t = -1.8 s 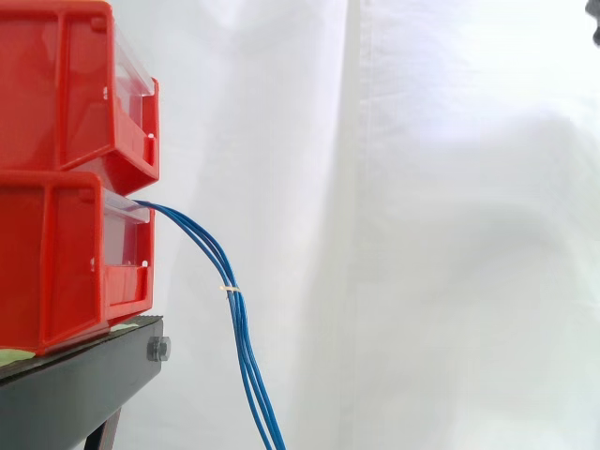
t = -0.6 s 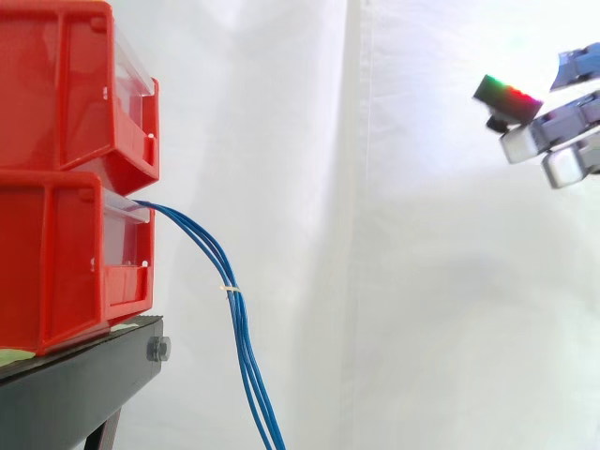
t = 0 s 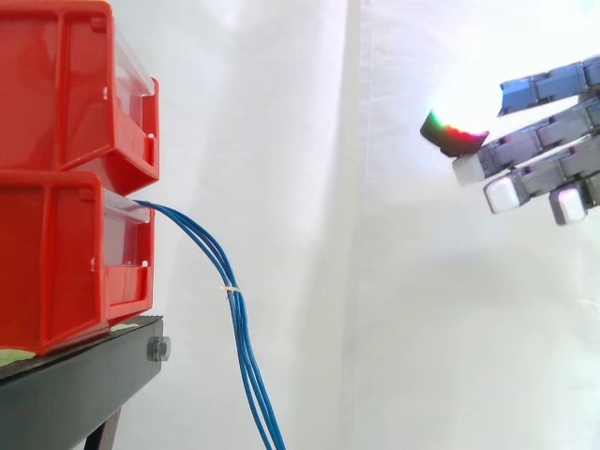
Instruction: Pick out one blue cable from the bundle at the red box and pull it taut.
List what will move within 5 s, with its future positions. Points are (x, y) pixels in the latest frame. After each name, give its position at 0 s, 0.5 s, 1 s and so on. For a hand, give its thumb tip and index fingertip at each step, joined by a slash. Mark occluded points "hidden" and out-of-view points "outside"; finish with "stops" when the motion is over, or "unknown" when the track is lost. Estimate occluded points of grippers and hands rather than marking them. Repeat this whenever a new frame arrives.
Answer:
five-fingered robot hand: (589, 0)/(466, 103) (553, 71)/(433, 184) (502, 124)/(388, 227) (454, 175)/(345, 269) (417, 217)/(307, 307) (380, 260)/(270, 345) (315, 292)/(205, 379) (317, 273)/(204, 355) (319, 255)/(203, 331) (319, 288)/(210, 359) (318, 301)/(216, 367)

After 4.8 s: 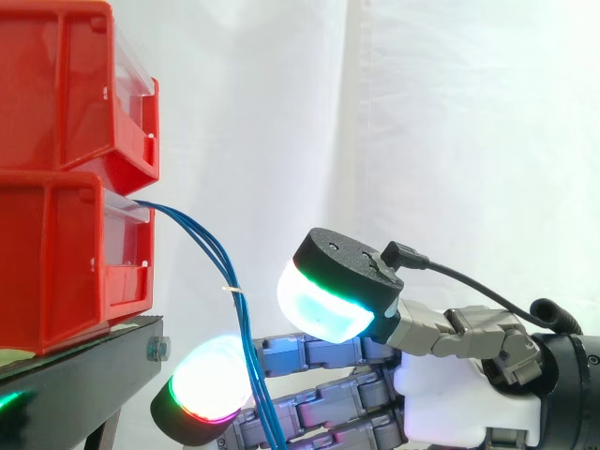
blue cable with yellow tag: (242, 304) (248, 298) (254, 292) (261, 286) (269, 282) (269, 283) (281, 271) (294, 261) (312, 257) (329, 254) (345, 248)
plain blue cable: (240, 306) (246, 300) (252, 294) (258, 288) (266, 284) (267, 285) (281, 274) (295, 264) (311, 260) (328, 256) (343, 249)
plain blue cable: (238, 307) (244, 301) (249, 295) (255, 289) (263, 286) (265, 286) (278, 276) (292, 267) (308, 262) (324, 256) (338, 249)
five-fingered robot hand: (320, 308)/(215, 376) (317, 289)/(217, 353) (313, 270)/(220, 330) (310, 251)/(223, 307) (304, 254)/(233, 303) (296, 264)/(235, 304) (305, 246)/(244, 286) (313, 229)/(252, 270) (320, 219)/(262, 258) (327, 208)/(272, 247) (338, 199)/(284, 236)

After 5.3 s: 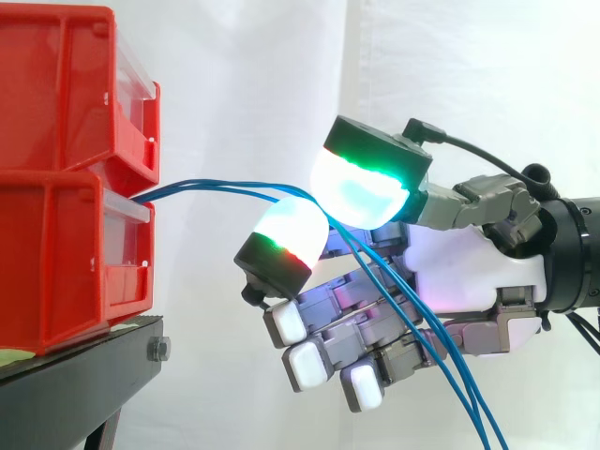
blue cable with yellow tag: (350, 237) (340, 247) (333, 249) (333, 249) (333, 247) (338, 240) (340, 235) (340, 233) (341, 234) (343, 239) (346, 239)
plain blue cable: (350, 239) (339, 247) (332, 247) (329, 250) (328, 250) (312, 252) (271, 272) (227, 297) stops
plain blue cable: (344, 238) (336, 242) (329, 243) (321, 246) (321, 244) (332, 236) (337, 230) (337, 228) (340, 231) (336, 235) (331, 238)
five-fingered robot hand: (354, 197)/(295, 230) (352, 189)/(298, 247) (336, 205)/(298, 257) (352, 231)/(297, 256) (339, 188)/(301, 256) (327, 186)/(301, 246) (323, 182)/(301, 240) (321, 174)/(300, 239) (321, 191)/(298, 239) (330, 189)/(296, 237) (334, 175)/(299, 237)

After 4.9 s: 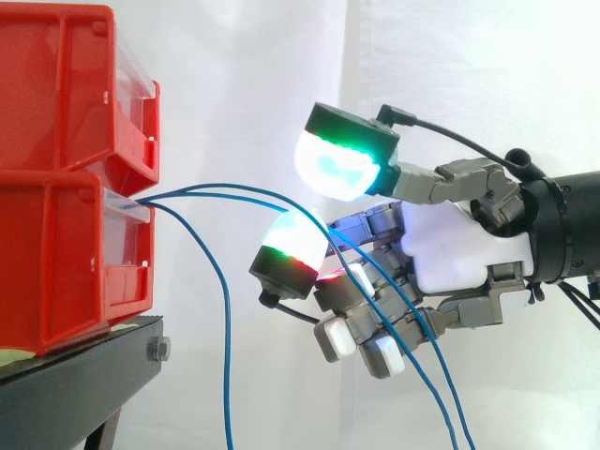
blue cable with yellow tag: (345, 240) (351, 235) (355, 232) (358, 233) (360, 230) (363, 227) (369, 231) (372, 233) (370, 230) (366, 227) (364, 224)
plain blue cable: (329, 239) (337, 233) (312, 251) (247, 289) (242, 290) (236, 291) stops
five-fingered robot hand: (334, 172)/(297, 238) (334, 188)/(307, 233) (364, 199)/(308, 227) (330, 137)/(296, 227) (329, 136)/(295, 232) (327, 136)/(294, 236) (324, 159)/(299, 242) (320, 177)/(301, 244) (315, 187)/(301, 239) (312, 193)/(298, 233) (309, 190)/(293, 231)

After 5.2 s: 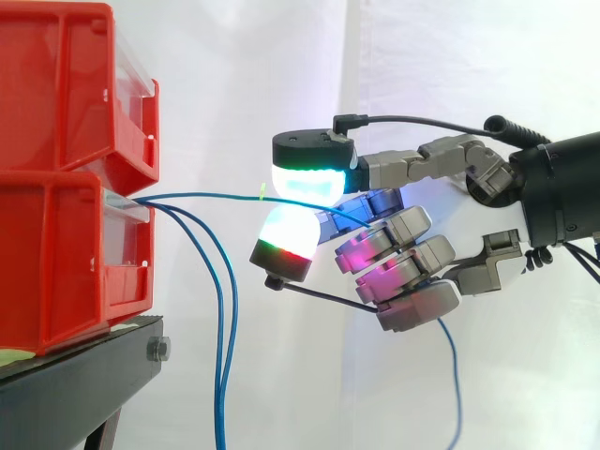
five-fingered robot hand: (307, 188)/(291, 230) (307, 181)/(289, 228) (307, 175)/(289, 229) (307, 170)/(290, 231) (305, 180)/(291, 232) (305, 186)/(291, 232) (305, 184)/(290, 230) (307, 186)/(292, 229) (308, 186)/(296, 229) (308, 184)/(295, 230) (308, 179)/(296, 226)

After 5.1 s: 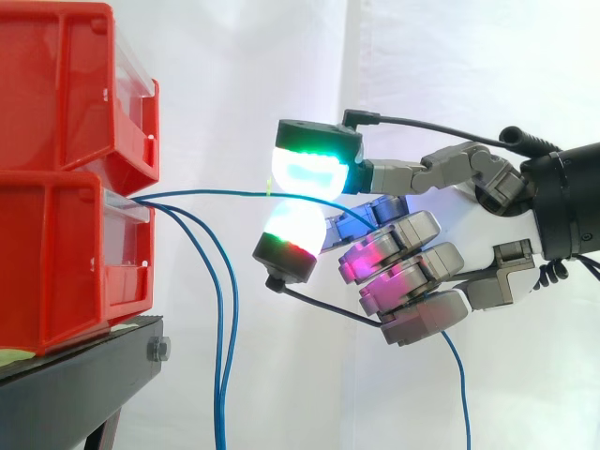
blue cable with yellow tag: (362, 220) (362, 221) (362, 221) (359, 212) (360, 202) (396, 178) (397, 221) (375, 235) (371, 221) (367, 184) (366, 182)
plain blue cable: (221, 299) (221, 299) (221, 299) (221, 299) (221, 299) (220, 299) (213, 302) (214, 301) (205, 300) (198, 301) (198, 301)
plain blue cable: (234, 292) (234, 292) (234, 292) (234, 292) (234, 292) (232, 293) (220, 300) (222, 297) (214, 300) (207, 302) (207, 302)
five-fingered robot hand: (308, 178)/(296, 225) (309, 179)/(297, 225) (309, 179)/(297, 225) (308, 172)/(299, 217) (309, 163)/(304, 208) (354, 145)/(351, 190) (444, 202)/(441, 249) (477, 229)/(474, 279) (514, 229)/(503, 281) (495, 184)/(477, 235) (493, 182)/(475, 233)

